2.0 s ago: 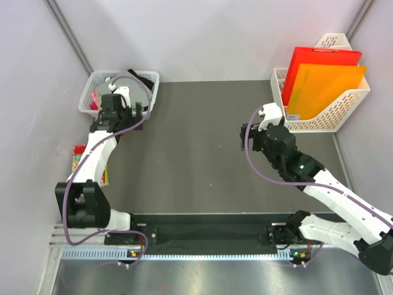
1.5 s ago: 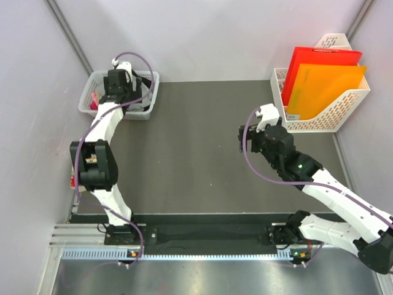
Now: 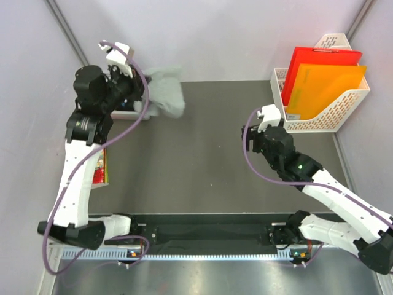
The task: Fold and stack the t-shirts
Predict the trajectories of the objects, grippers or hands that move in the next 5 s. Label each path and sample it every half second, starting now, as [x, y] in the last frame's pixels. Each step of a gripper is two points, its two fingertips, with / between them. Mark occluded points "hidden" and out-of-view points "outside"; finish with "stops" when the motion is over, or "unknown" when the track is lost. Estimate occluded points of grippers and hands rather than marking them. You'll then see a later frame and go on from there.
grey t-shirt: [155, 93] [189, 156] [186, 153] [171, 152] [170, 152] [170, 152] [170, 152] [170, 152] [170, 150] [161, 138] [157, 135]
robot's left gripper: [148, 76]/[149, 77] [180, 134]/[180, 134] [168, 128]/[169, 129] [137, 134]/[156, 138] [150, 145]/[165, 153] [146, 158]/[161, 165] [148, 159]/[151, 160] [143, 161]/[155, 167] [144, 156]/[144, 156] [127, 99]/[127, 99] [142, 86]/[142, 87]
robot's right gripper: [243, 135]/[264, 130] [258, 128]/[280, 127] [243, 139]/[263, 136] [218, 162]/[234, 157] [197, 156]/[211, 151] [192, 158]/[204, 155] [191, 156]/[196, 154] [194, 155]/[194, 155] [196, 152]/[196, 152] [224, 119]/[224, 119] [219, 149]/[223, 148]

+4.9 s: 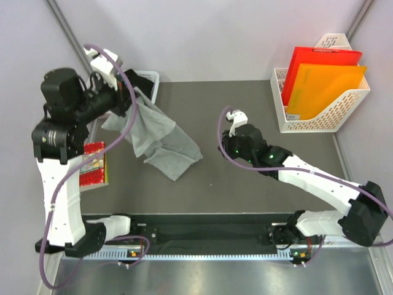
grey t-shirt: [155, 135] [172, 130] [168, 156] [172, 135] [121, 185] [133, 146] [125, 129] [165, 142] [170, 134] [189, 126] [188, 128]
robot's left gripper: [139, 92]/[140, 92] [151, 83]/[151, 83] [157, 91]/[158, 91] [144, 98]/[145, 98] [110, 123]/[111, 123] [97, 85]/[97, 85] [114, 74]/[114, 74] [176, 104]/[176, 104] [175, 80]/[175, 80] [184, 64]/[185, 64] [161, 67]/[162, 67]
robot's right gripper: [219, 147]/[221, 146] [218, 145]/[227, 142] [215, 148]/[224, 146] [216, 155]/[224, 152] [214, 157]/[222, 153] [222, 155]/[230, 151] [215, 160]/[224, 156] [216, 155]/[225, 151] [207, 165]/[215, 160] [189, 173]/[200, 164] [175, 176]/[187, 165]

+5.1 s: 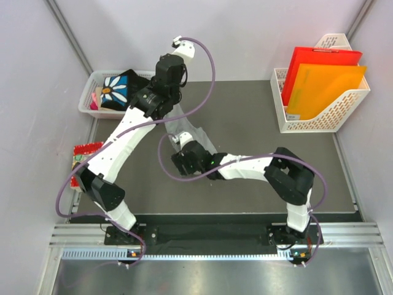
grey t-shirt: [186, 130] [181, 129] [178, 136] [176, 160] [199, 144] [200, 160] [205, 172] [205, 169] [204, 163] [205, 161] [207, 161]
robot's left gripper: [163, 71]/[163, 71] [158, 77]/[159, 77] [154, 80]/[155, 80] [141, 76]/[141, 77] [161, 107]/[161, 108] [153, 121]/[153, 121] [157, 139]/[158, 139] [159, 146]/[159, 146] [155, 116]/[166, 131] [151, 147]/[162, 160] [154, 164]/[162, 172]
robot's right gripper: [179, 168]/[191, 159] [188, 158]/[199, 152] [192, 163]/[192, 163] [202, 155]/[202, 155] [234, 157]/[234, 157] [242, 158]/[242, 158] [248, 173]/[248, 173] [256, 156]/[256, 156] [251, 147]/[251, 147] [255, 138]/[266, 140] [255, 145]/[264, 147]

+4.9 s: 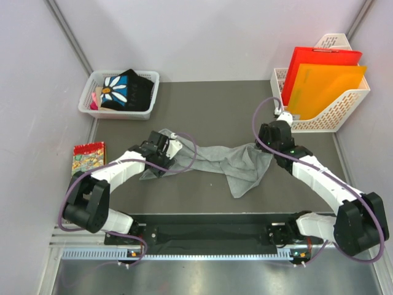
grey t-shirt: [207, 161] [207, 161] [207, 161] [207, 161] [207, 161] [207, 161] [207, 161] [207, 161] [207, 161] [214, 159] [210, 149]
robot's left gripper: [152, 163]/[161, 173] [159, 166]/[166, 174] [161, 170]/[161, 171] [159, 168]/[159, 168] [157, 165]/[163, 171] [157, 168]/[163, 174] [160, 171]/[161, 172] [160, 169]/[160, 169] [157, 158]/[157, 158] [141, 125]/[141, 125] [110, 98]/[110, 98]
robot's right gripper: [257, 141]/[267, 143] [251, 151]/[260, 153] [246, 159]/[252, 160] [248, 162]/[248, 162] [247, 161]/[249, 161] [247, 162]/[249, 162] [248, 162]/[248, 162] [249, 158]/[249, 158] [250, 155]/[250, 155] [260, 133]/[260, 133] [292, 127]/[292, 127]

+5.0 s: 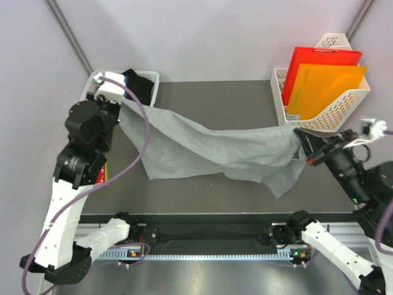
grey t-shirt: [210, 149] [210, 171] [205, 168] stops
robot's left gripper: [107, 96]/[107, 96] [120, 114]/[120, 114] [122, 118]/[122, 118] [126, 124]/[126, 124] [127, 126]/[127, 126] [130, 130]/[130, 130] stops
robot's right gripper: [295, 126]/[295, 126] [272, 132]/[272, 132] [261, 139]/[261, 139] [261, 142]/[261, 142] [262, 141]/[262, 141] [262, 142]/[262, 142] [261, 143]/[261, 143] [260, 143]/[260, 143] stops

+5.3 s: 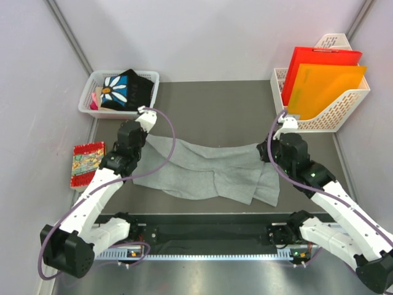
grey t-shirt: [204, 170] [206, 166] [206, 158] [205, 154] [204, 154] [204, 154] [203, 155] [202, 157] [202, 162] [202, 167] [202, 167]
robot's left gripper: [131, 132]/[131, 132] [136, 125]/[136, 125] [128, 108]/[128, 108] [130, 127]/[130, 127] [122, 133]/[142, 142] [147, 155]/[161, 169] [150, 148]/[164, 161] [143, 162]/[156, 176] [139, 167]/[152, 181] [134, 147]/[146, 160] [131, 147]/[144, 159]
robot's right gripper: [259, 145]/[259, 145] [266, 133]/[266, 133] [259, 111]/[259, 111] [257, 112]/[270, 116] [250, 148]/[262, 150] [252, 162]/[263, 165] [251, 168]/[259, 170] [251, 174]/[256, 175] [245, 193]/[250, 193] [252, 165]/[263, 167] [256, 161]/[264, 163]

